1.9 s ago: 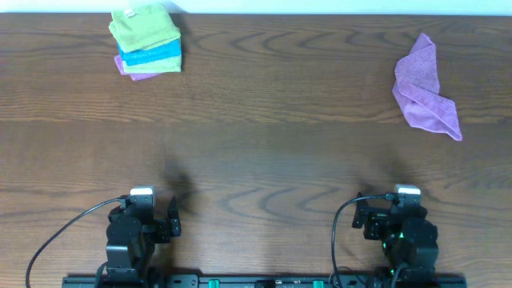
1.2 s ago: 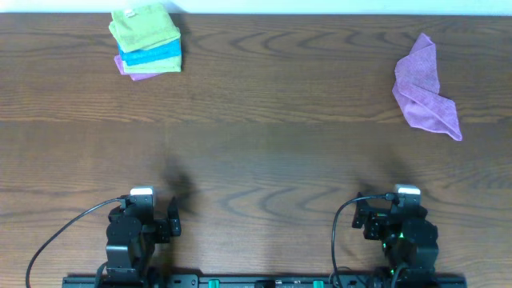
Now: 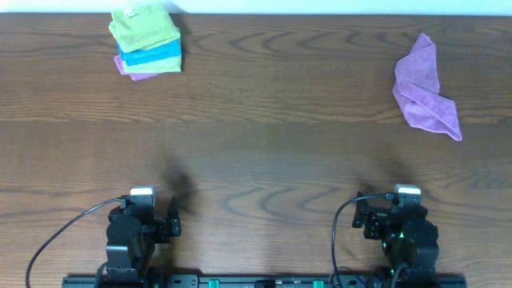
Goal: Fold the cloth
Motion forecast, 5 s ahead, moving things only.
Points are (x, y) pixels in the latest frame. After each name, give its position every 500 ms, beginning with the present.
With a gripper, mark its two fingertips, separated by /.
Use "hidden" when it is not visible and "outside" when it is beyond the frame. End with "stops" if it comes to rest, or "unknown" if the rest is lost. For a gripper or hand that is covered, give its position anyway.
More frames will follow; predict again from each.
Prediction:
purple cloth: (424, 92) (424, 92) (424, 92) (424, 92) (424, 92) (423, 90) (413, 93) (373, 116) (309, 127) (242, 121) (242, 121)
robot's right gripper: (359, 194)/(400, 197) (395, 156)/(441, 170) (430, 94)/(474, 114) (431, 68)/(470, 85) (407, 81)/(439, 92) (407, 89)/(419, 91) (418, 82)/(418, 82) (396, 91)/(396, 91) (265, 83)/(265, 83) (322, 76)/(362, 76) (299, 99)/(333, 92)

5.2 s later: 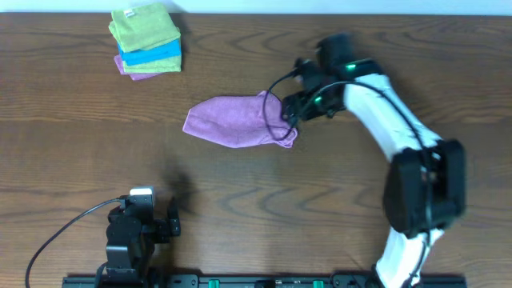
purple cloth: (242, 121) (242, 121) (242, 121) (245, 120) (260, 114) (264, 120) (236, 153) (253, 112) stops
robot's left gripper: (135, 200)/(174, 200) (135, 200)/(174, 200) (135, 200)/(174, 200) (135, 200)/(174, 200) (135, 200)/(174, 200) (135, 200)/(174, 200) (135, 200)/(174, 200) (135, 200)/(174, 200) (143, 188)/(181, 190) (159, 144)/(195, 141) (195, 142)/(218, 123)
robot's right gripper: (279, 120)/(309, 109) (263, 127)/(285, 116) (259, 128)/(278, 117) (264, 127)/(270, 124) (270, 109)/(270, 109) (260, 118)/(260, 118) (244, 120)/(244, 120) (291, 99)/(320, 91) (301, 81)/(332, 80) (306, 116)/(329, 121) (308, 123)/(329, 129)

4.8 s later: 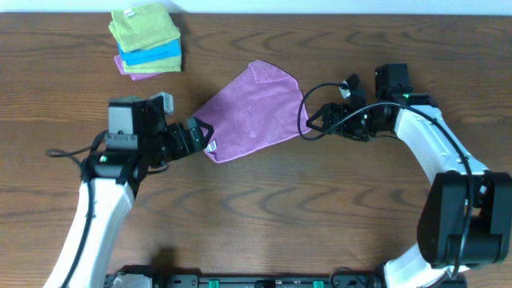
robot's left gripper: (185, 141)/(213, 129) (206, 155)/(224, 130) (214, 163)/(228, 137) (218, 154)/(223, 144) (224, 148)/(226, 144) (220, 163)/(228, 151) (217, 161)/(224, 149) (214, 157)/(221, 147) (223, 151)/(224, 151) (219, 148)/(219, 148) (219, 146)/(219, 146)
robot's right gripper: (308, 123)/(329, 129) (307, 122)/(329, 130) (307, 122)/(328, 130) (307, 122)/(327, 131) (306, 122)/(326, 131) (306, 126)/(327, 136) (306, 126)/(327, 136) (306, 126)/(326, 136) (306, 127)/(327, 137) (305, 120)/(326, 128) (290, 123)/(309, 131)

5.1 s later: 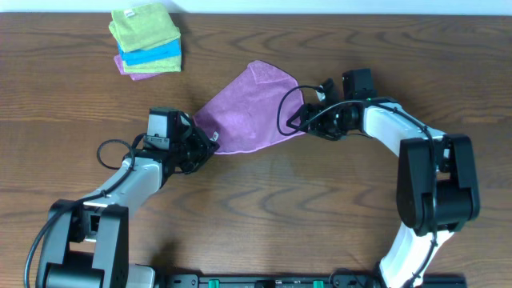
purple cloth: (250, 111) (249, 110) (246, 109) (255, 103) (252, 82) (259, 68) (262, 56) (268, 86) (267, 116) (267, 129) (268, 138)
robot's left gripper: (218, 146)/(218, 146) (217, 145)/(217, 145) (218, 146)/(218, 145) (209, 112)/(209, 111) (200, 49)/(200, 49) (204, 36)/(204, 35) (208, 25)/(208, 25) (212, 74)/(213, 73) (210, 128)/(210, 128) (211, 165)/(211, 164) (213, 196)/(213, 196)
robot's right gripper: (288, 123)/(307, 130) (283, 119)/(301, 125) (292, 123)/(292, 123) (310, 113)/(310, 113) (325, 78)/(325, 78) (332, 41)/(332, 41) (335, 36)/(335, 36) (339, 83)/(339, 83) (337, 130)/(337, 130) (336, 172)/(336, 172) (333, 193)/(333, 193)

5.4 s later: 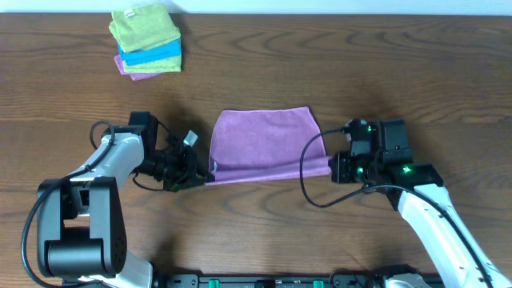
purple cloth: (268, 146) (268, 139) (267, 134) (266, 130) stops
robot's left gripper: (213, 179)/(214, 179) (213, 143)/(214, 143) (213, 123)/(213, 123) (208, 111)/(208, 111) (209, 118)/(210, 118) (202, 122)/(212, 113) (203, 101)/(203, 101) (227, 116)/(228, 115) (224, 126)/(224, 126) stops
robot's right gripper: (330, 162)/(330, 162) (329, 139)/(329, 139) (326, 126)/(326, 126) (323, 114)/(323, 114) (320, 119)/(320, 119) (316, 120)/(338, 122) (319, 120)/(343, 127) (313, 132)/(334, 145) (310, 146)/(329, 160) (311, 143)/(326, 158) (306, 125)/(318, 137)

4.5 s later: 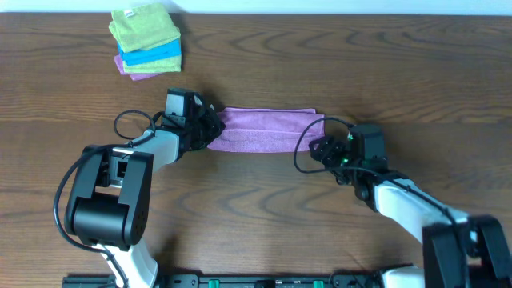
purple cloth: (266, 130) (266, 129) (266, 129) (263, 130) (252, 129) (245, 126) (236, 130) (230, 133) (224, 134) (219, 135) (218, 136)
robot's left gripper: (223, 126)/(224, 126) (223, 127)/(224, 127) (224, 128)/(224, 128) (225, 129)/(225, 128) (227, 130)/(227, 130) (229, 132)/(230, 131) (207, 127)/(207, 127) (196, 139)/(196, 139) (190, 140)/(191, 139) (190, 140)/(190, 139) (182, 135)/(183, 135)
robot's right gripper: (311, 143)/(326, 158) (306, 125)/(318, 137) (307, 127)/(307, 127) (305, 126)/(305, 126) (276, 112)/(276, 112) (258, 106)/(258, 106) (240, 114)/(240, 114) (232, 121)/(232, 121) (224, 115)/(224, 115) (211, 121)/(211, 121) (207, 131)/(207, 131)

